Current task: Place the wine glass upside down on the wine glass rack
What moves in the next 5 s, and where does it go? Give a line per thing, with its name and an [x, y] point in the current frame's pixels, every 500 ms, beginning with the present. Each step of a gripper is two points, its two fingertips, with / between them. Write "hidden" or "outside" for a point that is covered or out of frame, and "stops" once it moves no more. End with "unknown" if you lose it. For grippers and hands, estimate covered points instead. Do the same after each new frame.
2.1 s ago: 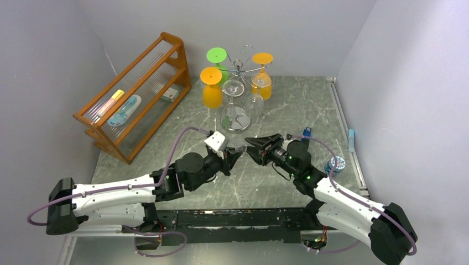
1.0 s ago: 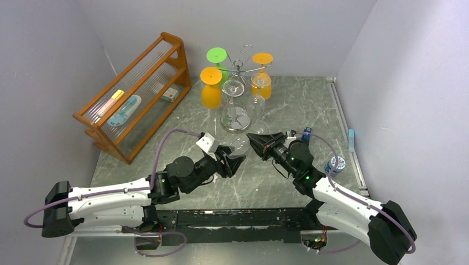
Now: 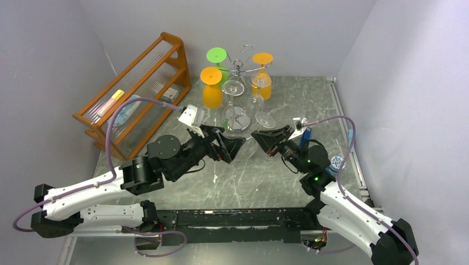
clear wine glass: [251, 137] [252, 138] [250, 142] [248, 145] [247, 145] [245, 141] [241, 141] [233, 138] [230, 137] [231, 137] [235, 136]
robot's left gripper: [224, 128]/[244, 138] [232, 123]/[248, 126] [243, 134]/[250, 131] [243, 135]/[244, 133] [243, 137]/[245, 135] [240, 134]/[241, 132] [238, 134]/[238, 134] [229, 134]/[230, 134] stops
robot's right gripper: [253, 132]/[254, 131] [250, 134]/[251, 132] [247, 137]/[248, 135] [244, 141]/[245, 139] [244, 141]/[244, 140] [242, 140]/[243, 138] [240, 145]/[247, 131] [243, 144]/[250, 131] [238, 131]/[244, 129] [237, 131]/[239, 130] [238, 131]/[238, 131]

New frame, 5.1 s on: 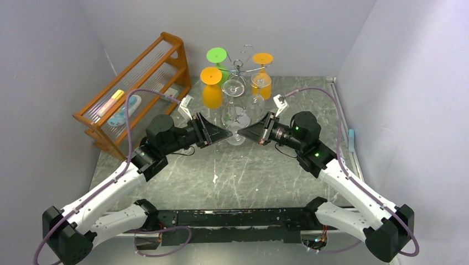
clear wine glass: [235, 136] [259, 136] [277, 109] [269, 64] [257, 30] [243, 39] [231, 48] [235, 51] [241, 52] [245, 50] [245, 48]
robot's left gripper: [226, 135]/[231, 133] [207, 132]/[220, 129] [194, 127]/[209, 125] [192, 127]/[208, 125] stops
robot's right gripper: [239, 132]/[239, 132] [265, 131]/[265, 131] [292, 103]/[292, 103] [291, 48]/[291, 48] [257, 23]/[257, 23] [235, 31]/[235, 31] [232, 43]/[232, 43] [236, 45]/[236, 45] [244, 46]/[244, 46] [250, 44]/[250, 44] [247, 42]/[247, 42]

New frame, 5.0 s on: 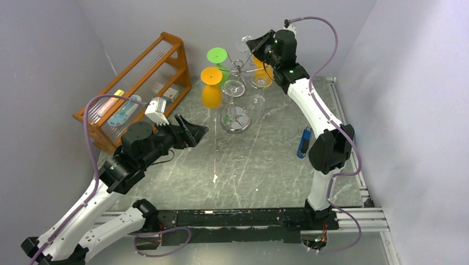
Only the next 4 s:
robot's left gripper: [191, 128]/[206, 128] [190, 129]/[206, 128] [190, 129]/[206, 128] [190, 129]/[206, 128] [190, 129]/[205, 128] [170, 119]/[191, 120] [149, 114]/[174, 118] [132, 112]/[159, 116] [132, 115]/[159, 120]
robot's right gripper: [247, 42]/[247, 42] [243, 42]/[244, 42] [242, 42]/[246, 44] [243, 42]/[250, 46] [243, 42]/[251, 46] [268, 54]/[286, 59] [311, 107]/[336, 116] [327, 118]/[354, 127] [322, 121]/[348, 128]

